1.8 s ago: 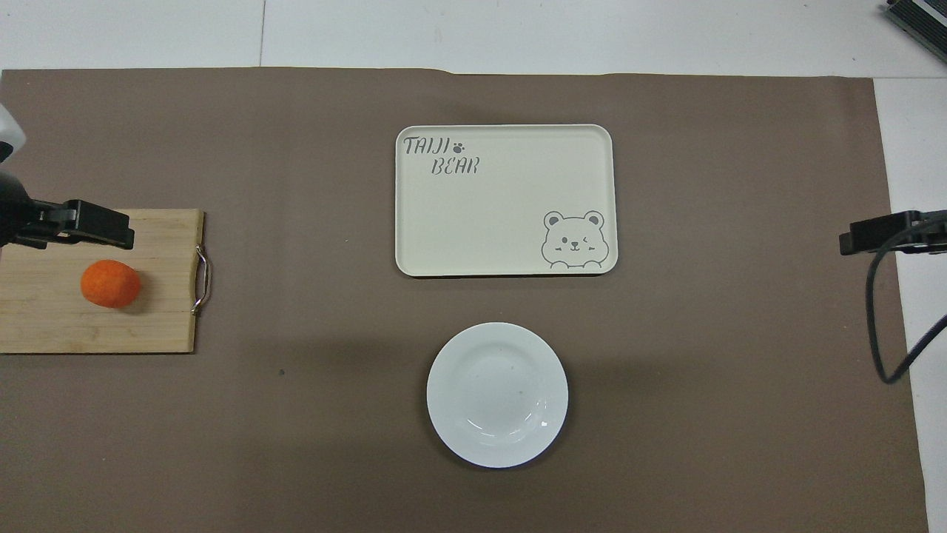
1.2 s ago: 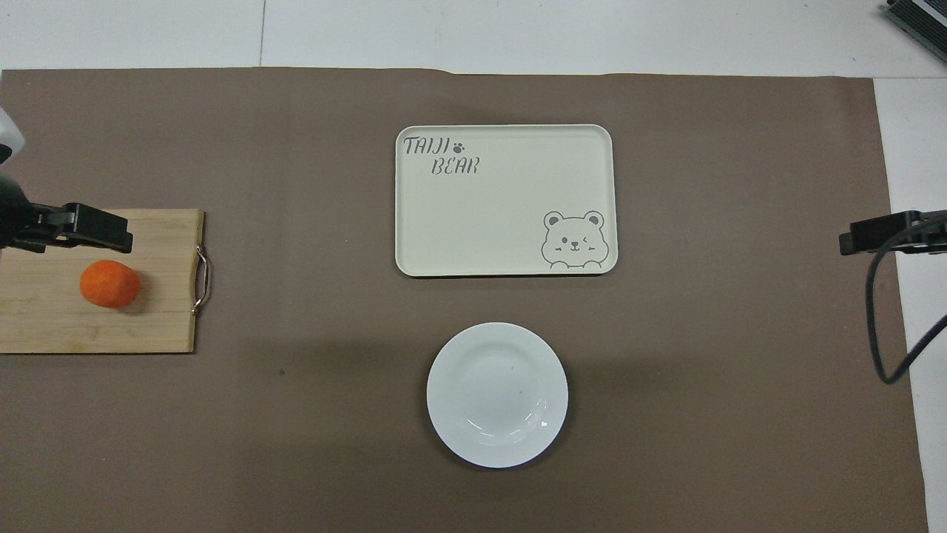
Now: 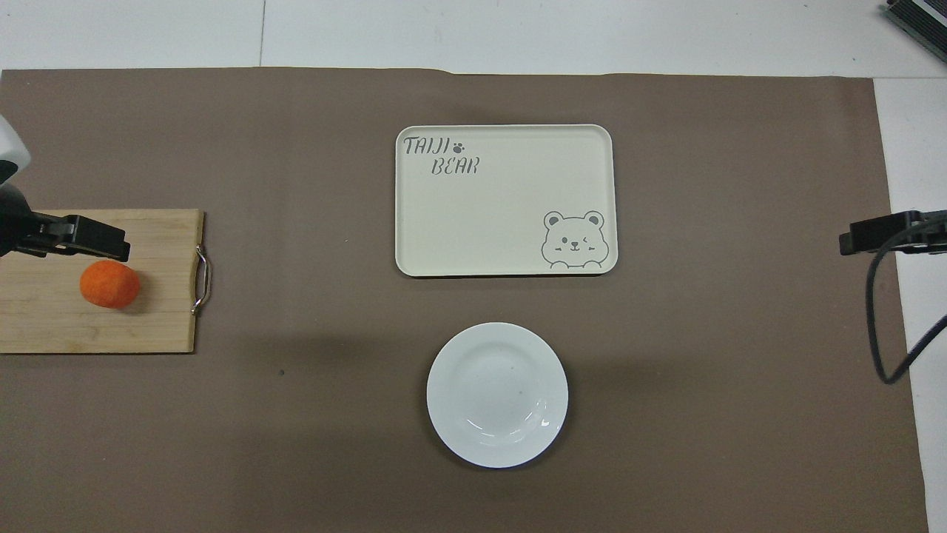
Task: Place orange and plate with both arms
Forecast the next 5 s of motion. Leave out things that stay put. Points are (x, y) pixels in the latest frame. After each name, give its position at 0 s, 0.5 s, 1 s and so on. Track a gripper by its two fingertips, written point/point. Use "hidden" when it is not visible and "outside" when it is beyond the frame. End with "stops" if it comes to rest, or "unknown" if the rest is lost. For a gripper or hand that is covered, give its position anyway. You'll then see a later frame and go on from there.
orange: (111, 284) (111, 284) (111, 284) (111, 284) (111, 284) (109, 283) (96, 267) (78, 246) (52, 240) (63, 240) (154, 248)
robot's left gripper: (119, 251)/(42, 248) (105, 251)/(32, 245) (92, 258)/(25, 248) (95, 264)/(35, 254) (118, 267)/(63, 258) (136, 287)/(86, 282) (126, 272)/(84, 268) (110, 251)/(64, 247) (90, 244)/(37, 238) (88, 245)/(30, 242) (192, 246)/(134, 244)

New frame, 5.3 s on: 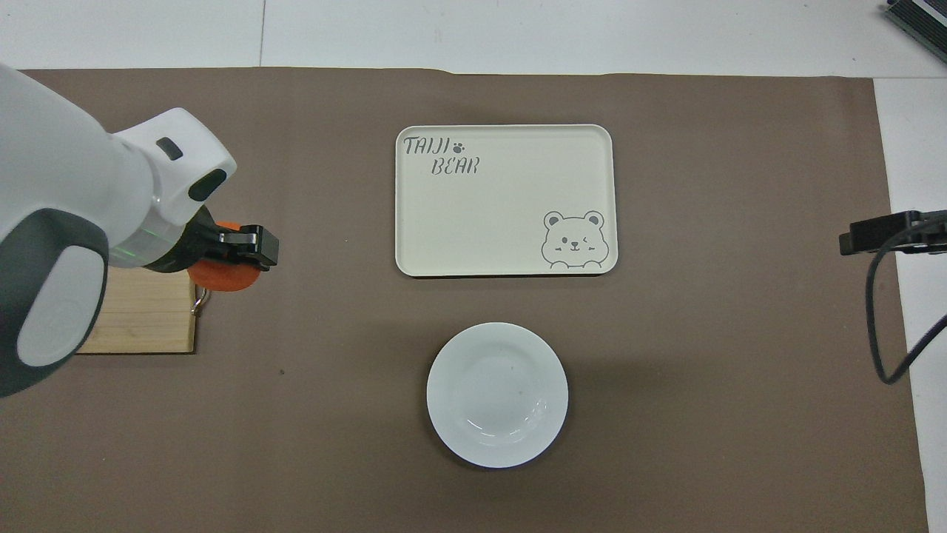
orange: (223, 258) (317, 297) (406, 339) (471, 372) (497, 388) stops
robot's left gripper: (258, 259)/(198, 259) (346, 294)/(289, 295) (424, 333)/(373, 331) (486, 373)/(442, 371) (517, 385)/(465, 382) (471, 328)/(413, 329) (386, 251)/(327, 250) (306, 215)/(243, 214) (194, 218)/(125, 215) (135, 240)/(57, 233) (131, 245)/(52, 239)
robot's right gripper: (930, 244)/(848, 245) (930, 244)/(848, 245) (930, 244)/(848, 245) (930, 244)/(848, 245) (930, 244)/(848, 245) (930, 244)/(848, 245) (930, 244)/(848, 245) (905, 253)/(828, 267) (755, 308)/(700, 324) (645, 338)/(606, 349) (598, 364)/(570, 372)

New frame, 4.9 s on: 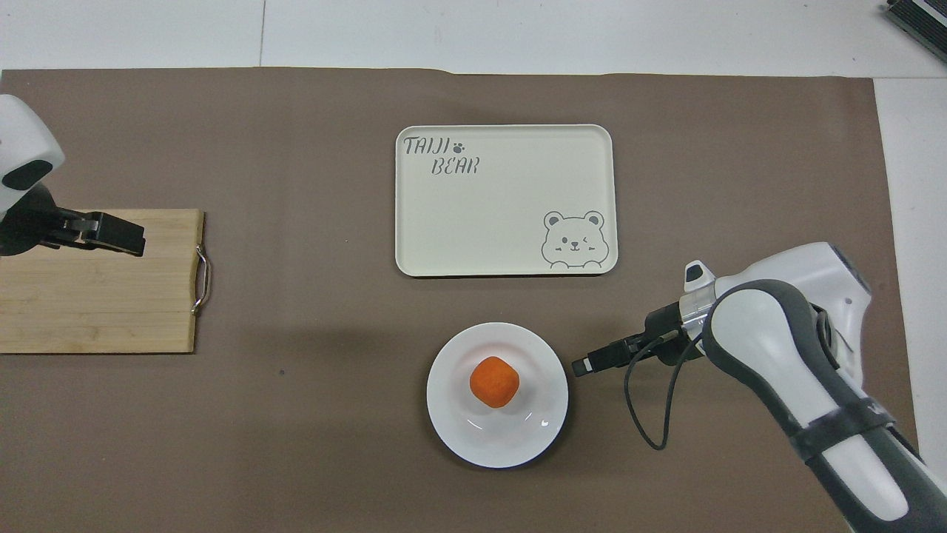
orange: (494, 382) (494, 382) (494, 382) (489, 384) (465, 383) (448, 346) (456, 284) (476, 201) (476, 149) (471, 165) (482, 178)
white round plate: (497, 394) (497, 394) (497, 394) (494, 394) (479, 394) (472, 373) (479, 312) (491, 233) (489, 181) (489, 194) (499, 206)
robot's left gripper: (134, 245)/(55, 239) (111, 245)/(27, 240) stops
robot's right gripper: (606, 359)/(576, 369) (581, 378)/(555, 383) (565, 378)/(538, 382) (551, 380)/(525, 382) (533, 382)/(531, 383) (521, 367)/(520, 367) (526, 314)/(525, 313) (549, 229)/(548, 229) (542, 192)/(541, 191) (543, 205)/(541, 204) (550, 214)/(549, 213)

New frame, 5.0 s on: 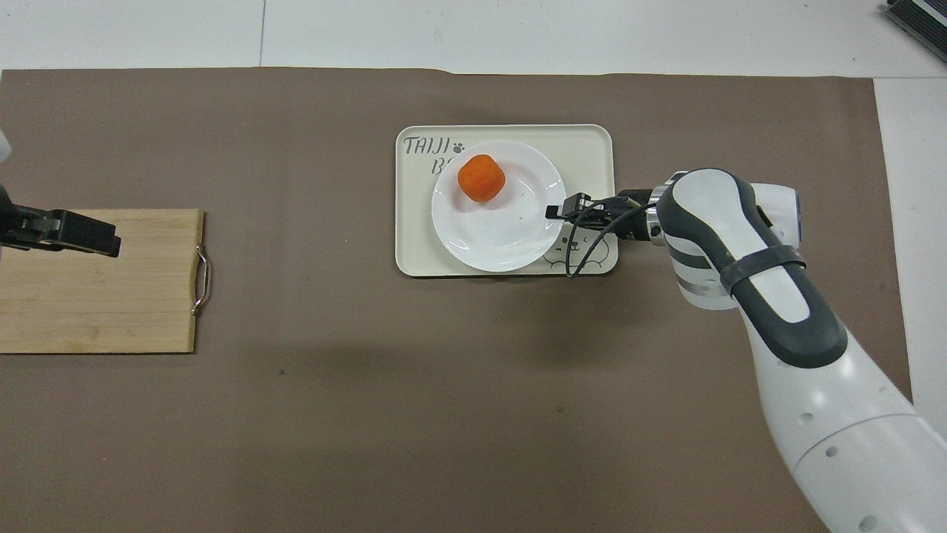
orange: (481, 178) (500, 181) stops
robot's right gripper: (550, 214)/(548, 213) (571, 222)/(555, 217) (627, 204)/(587, 208) (680, 216)/(628, 220) (751, 249)/(693, 241) (802, 253)/(739, 245) (851, 257)/(787, 251) (908, 262)/(834, 257) (944, 247)/(857, 248) stops

